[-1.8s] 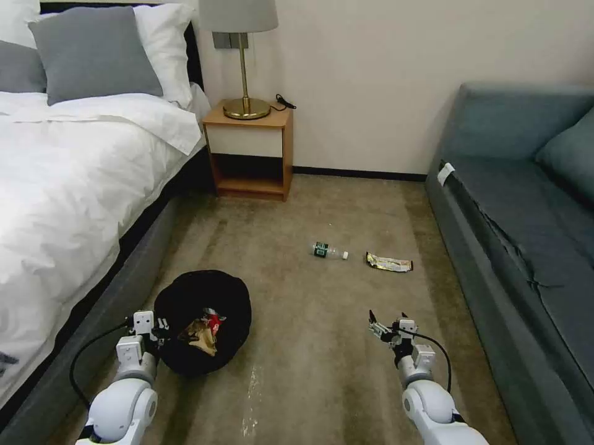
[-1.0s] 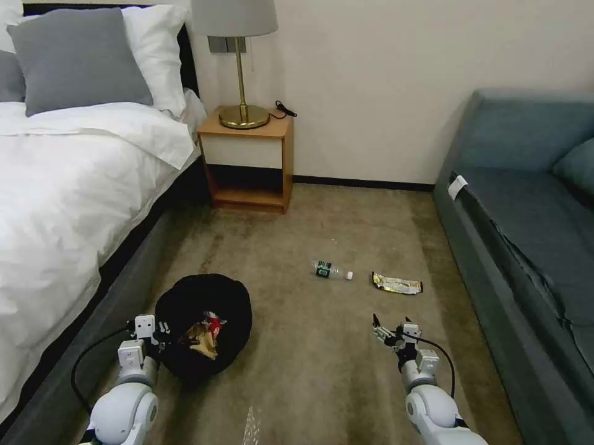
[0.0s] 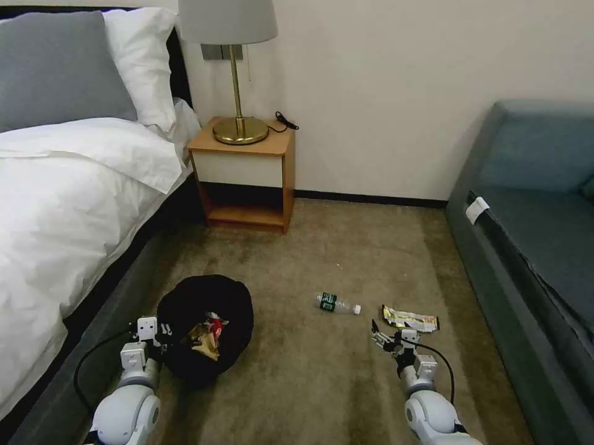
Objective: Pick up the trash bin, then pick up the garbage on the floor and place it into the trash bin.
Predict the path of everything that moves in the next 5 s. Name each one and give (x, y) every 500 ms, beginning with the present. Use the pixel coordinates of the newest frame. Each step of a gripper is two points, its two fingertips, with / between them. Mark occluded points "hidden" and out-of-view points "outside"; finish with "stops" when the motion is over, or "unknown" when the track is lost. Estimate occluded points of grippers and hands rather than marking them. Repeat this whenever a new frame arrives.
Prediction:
plastic bottle with green label: (337, 303) (335, 317) (333, 331) (332, 337) stops
yellow and silver snack wrapper: (410, 320) (412, 335) (413, 349) (414, 355) stops
robot's right gripper: (405, 325)/(374, 322) (405, 325)/(374, 323) (399, 319)/(368, 320) (387, 303)/(358, 311) (373, 298)/(350, 315) (350, 312)/(332, 334) (330, 321)/(316, 346) (322, 323)/(308, 347) (322, 320)/(308, 345) (329, 322)/(316, 348) (330, 327)/(321, 346)

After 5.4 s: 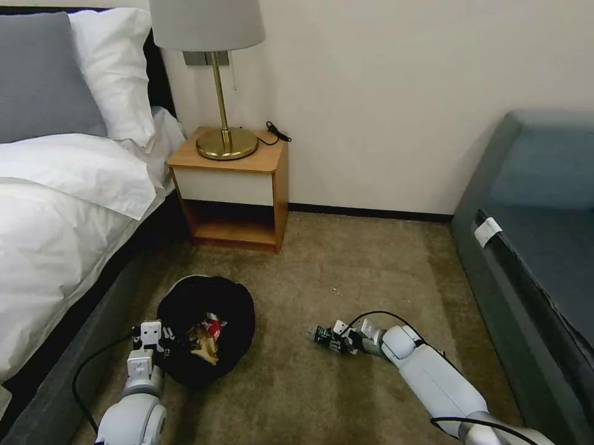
plastic bottle with green label: (331, 338) (326, 312) (321, 286) (316, 260) (258, 270) (226, 300) (215, 313) (218, 315) (221, 316) (218, 317) (214, 316)
robot's right gripper: (327, 333)/(323, 341) (329, 324)/(326, 329) (331, 274)/(328, 278) (306, 252)/(302, 257) (253, 265)/(248, 271) (226, 300)/(221, 307) (217, 312)/(213, 319) (231, 303)/(220, 318) (244, 297)/(221, 329) (250, 299)/(227, 332) (273, 285)/(250, 315)

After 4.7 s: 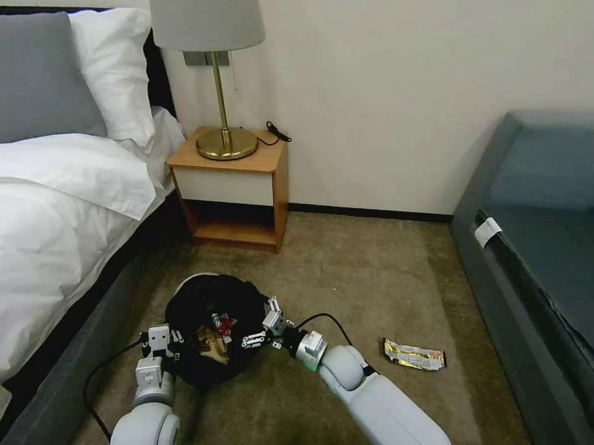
robot's right gripper: (255, 294)/(232, 326) (290, 283)/(268, 311) (334, 290)/(313, 316) (379, 299)/(359, 325) (406, 328)/(386, 355) (408, 335)/(389, 362) (406, 347)/(386, 373) (408, 346)/(388, 369) (407, 344)/(387, 366) stops

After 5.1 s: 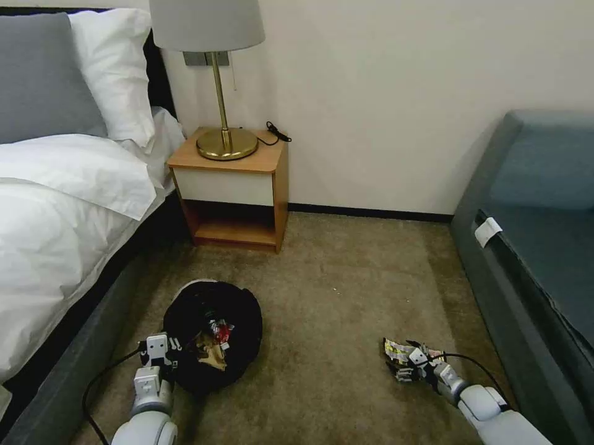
trash bin with black liner: (213, 336) (213, 336) (213, 336) (213, 335) (213, 335) (213, 335) (214, 334) (215, 333) (218, 331) (221, 328) (221, 325)
plastic bottle with green label: (213, 323) (214, 322) (214, 322) (214, 321) (214, 321) (214, 321) (215, 320) (216, 319) (219, 318) (221, 315) (222, 312)
yellow and silver snack wrapper: (414, 355) (414, 354) (414, 349) (414, 348) (414, 348) (410, 342) (385, 326) (343, 302) (302, 280) (252, 276) (222, 285)
robot's left gripper: (170, 326)/(170, 326) (171, 327)/(171, 327) (171, 327)/(171, 326) (171, 326)/(171, 326) (171, 326)/(171, 326) (170, 326)/(171, 326) (171, 326)/(171, 326) (173, 324)/(173, 324) (176, 322)/(176, 322) (178, 319)/(178, 319) (178, 316)/(178, 316)
robot's right gripper: (410, 343)/(389, 364) (402, 350)/(392, 361) (396, 359)/(396, 359) (396, 358)/(396, 358) (397, 356)/(396, 356) (396, 343)/(396, 343) (379, 326)/(379, 326) (343, 303)/(343, 303) (304, 285)/(304, 285) (255, 283)/(255, 283) (227, 295)/(227, 295)

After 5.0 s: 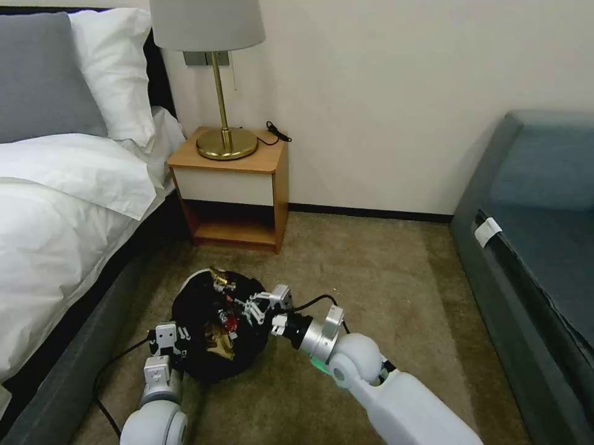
trash bin with black liner: (221, 325) (222, 325) (222, 326) (221, 327) (220, 328) (219, 328) (219, 328) (219, 326) (218, 321) (215, 314) (222, 300)
plastic bottle with green label: (222, 312) (222, 312) (223, 313) (222, 314) (221, 314) (220, 314) (221, 314) (221, 313) (220, 308) (221, 302) (234, 297)
yellow and silver snack wrapper: (222, 285) (224, 304) (228, 314) (237, 315) (247, 325) (253, 340) (254, 341) (254, 340) (254, 334) (256, 323) (263, 294)
robot's right gripper: (227, 295)/(227, 295) (227, 314)/(227, 314) (235, 317)/(232, 320) (244, 311)/(227, 330) (249, 296)/(223, 324) (248, 294)/(222, 321) (274, 278)/(248, 301) (299, 271)/(273, 290) (346, 266)/(318, 278) (386, 275)/(357, 281) (403, 281)/(373, 287)

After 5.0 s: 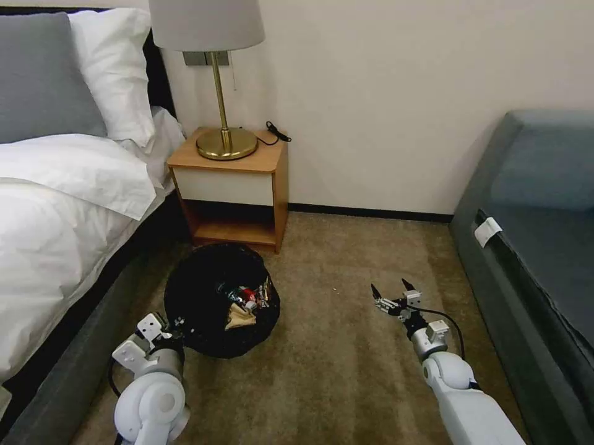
trash bin with black liner: (222, 300) (226, 298) (239, 283) (246, 282) (258, 275) (263, 275) (266, 274) (273, 273) stops
plastic bottle with green label: (234, 297) (236, 299) (245, 289) (251, 289) (264, 283) (266, 284) hidden hidden hidden hidden hidden
yellow and silver snack wrapper: (263, 294) (257, 290) (265, 278) (268, 273) (278, 265) (282, 260) (287, 257) (297, 250) stops
robot's left gripper: (182, 316)/(182, 316) (192, 321)/(192, 321) (207, 307)/(207, 307) (217, 303)/(217, 303) (226, 299)/(230, 293) (216, 305)/(231, 285) (203, 305)/(224, 278) (193, 296)/(214, 268) (171, 270)/(202, 250) (171, 268)/(209, 257) (159, 294)/(204, 290)
robot's right gripper: (403, 281)/(373, 287) (408, 286)/(378, 293) (417, 292)/(386, 299) (420, 296)/(389, 301) (417, 295)/(387, 300) (417, 294)/(387, 299) (415, 295)/(385, 300) (412, 293)/(382, 298) (419, 293)/(387, 297) (427, 297)/(393, 300) (434, 306)/(399, 308)

